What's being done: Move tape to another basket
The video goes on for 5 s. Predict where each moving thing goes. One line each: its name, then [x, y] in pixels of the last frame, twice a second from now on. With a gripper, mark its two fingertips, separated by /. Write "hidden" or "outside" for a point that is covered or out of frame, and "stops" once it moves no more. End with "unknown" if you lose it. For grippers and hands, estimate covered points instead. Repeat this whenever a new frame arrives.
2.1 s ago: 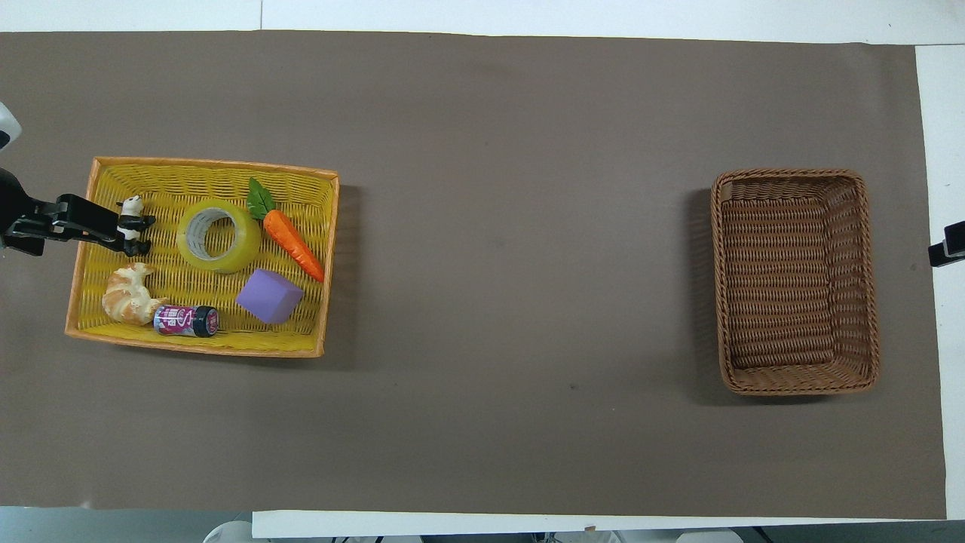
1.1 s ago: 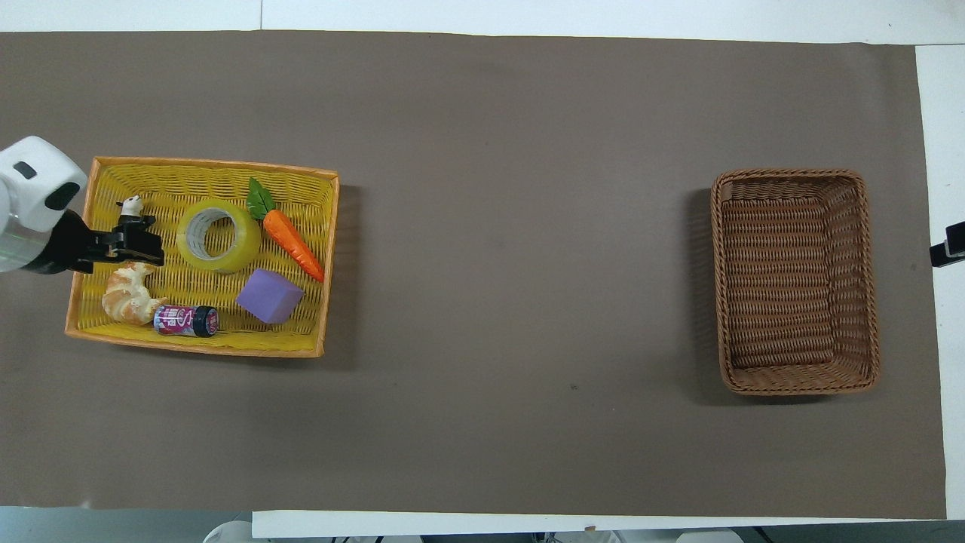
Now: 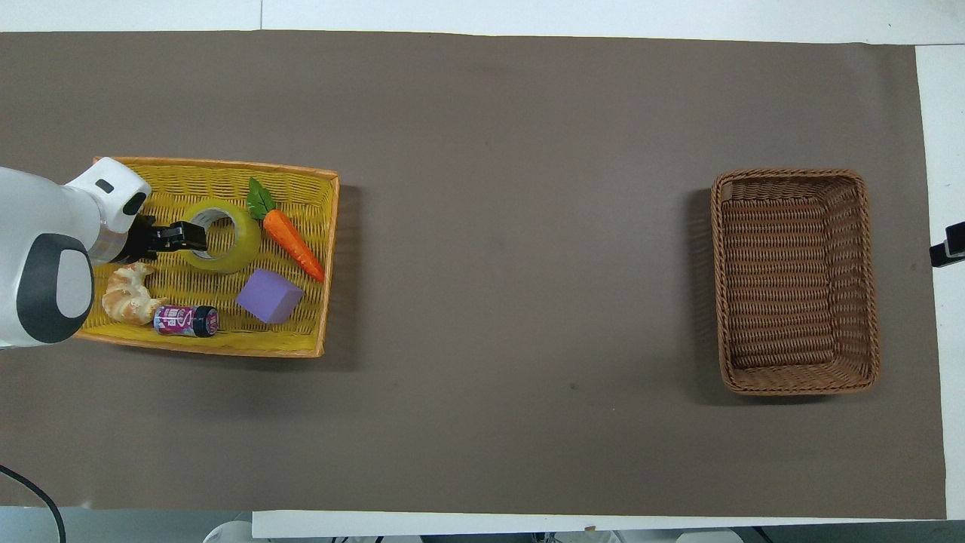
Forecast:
yellow tape roll: [219, 235] [219, 235] [220, 236] [239, 206] [408, 233] [523, 275] [516, 259] stops
robot's left gripper: [199, 243]/[152, 251] [205, 241]/[171, 249] [202, 245]/[190, 248] [221, 213]/[208, 217] [394, 249]/[381, 254] [503, 286]/[489, 292] [494, 274]/[479, 280] stops
robot's right gripper: outside/[937, 258] outside/[937, 258] outside/[937, 258] outside/[937, 258] outside/[937, 258] outside/[937, 258] outside/[937, 258] [951, 259]/[882, 255] [771, 220]/[728, 210] [647, 231]/[617, 210] [581, 248]/[547, 226]

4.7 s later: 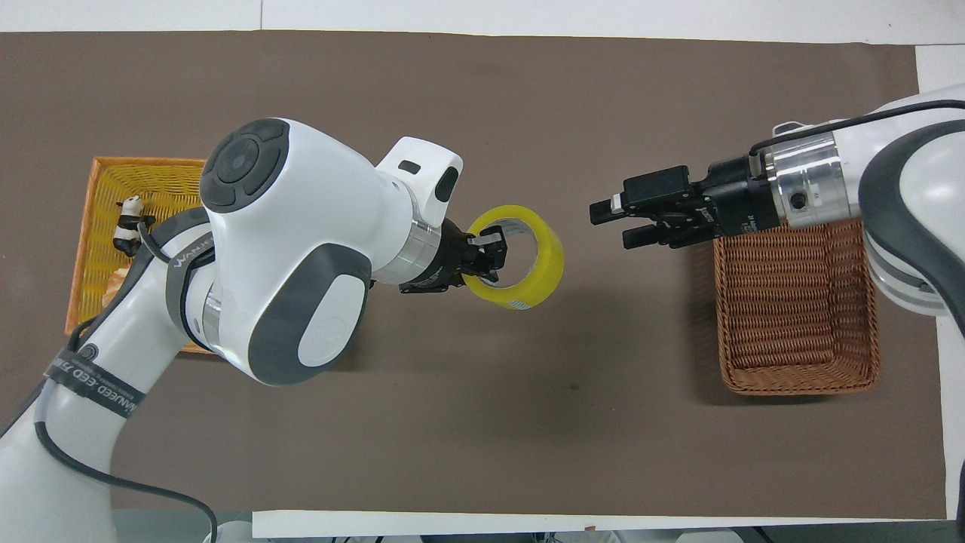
yellow tape roll: [513, 256] [513, 256] [513, 256] [513, 256] [512, 256] [511, 256] [516, 255] [593, 249] [761, 264] [798, 276] [784, 287]
robot's left gripper: [491, 272]/[476, 278] [490, 271]/[476, 278] [491, 272]/[476, 278] [490, 272]/[476, 278] [490, 271]/[476, 277] [490, 271]/[476, 277] [492, 257]/[452, 275] [364, 213]/[302, 249] [195, 191]/[130, 209] [135, 193]/[65, 208] [131, 194]/[61, 209]
robot's right gripper: [621, 239]/[591, 216] [577, 253]/[543, 231] [570, 262]/[535, 242] [563, 267]/[528, 248] [550, 264]/[528, 253] [549, 264]/[528, 253] [550, 266]/[529, 255] [620, 250]/[603, 241] [792, 270]/[781, 265] [825, 283]/[818, 279] [808, 290]/[801, 288]

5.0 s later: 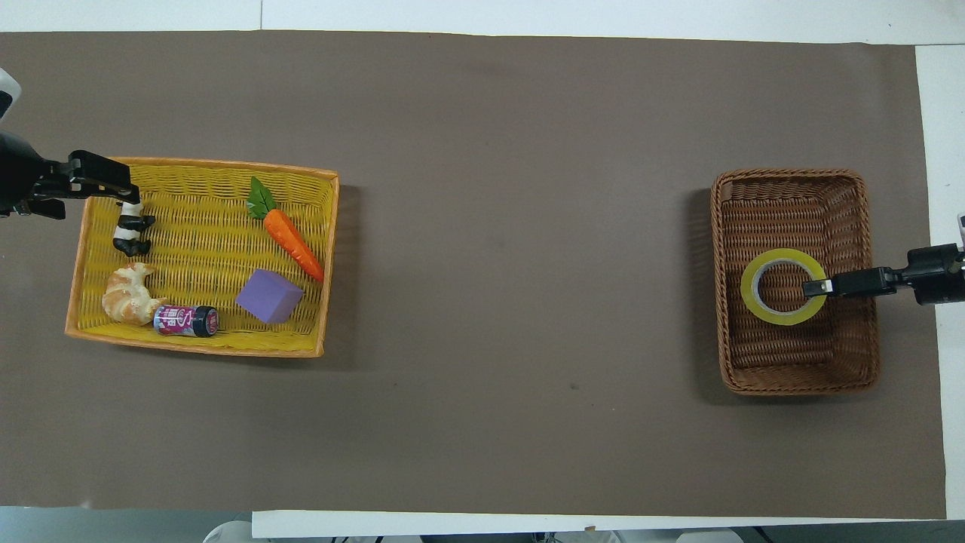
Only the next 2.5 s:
robot's left gripper: [131, 194]/[61, 209] [126, 194]/[55, 209] [123, 210]/[48, 222] [130, 215]/[54, 225] [145, 219]/[69, 226] [140, 219]/[64, 226]
robot's right gripper: [808, 290]/[801, 288] [812, 294]/[800, 292] [850, 266]/[827, 272] [899, 236]/[854, 250] outside/[913, 254] outside/[921, 248]

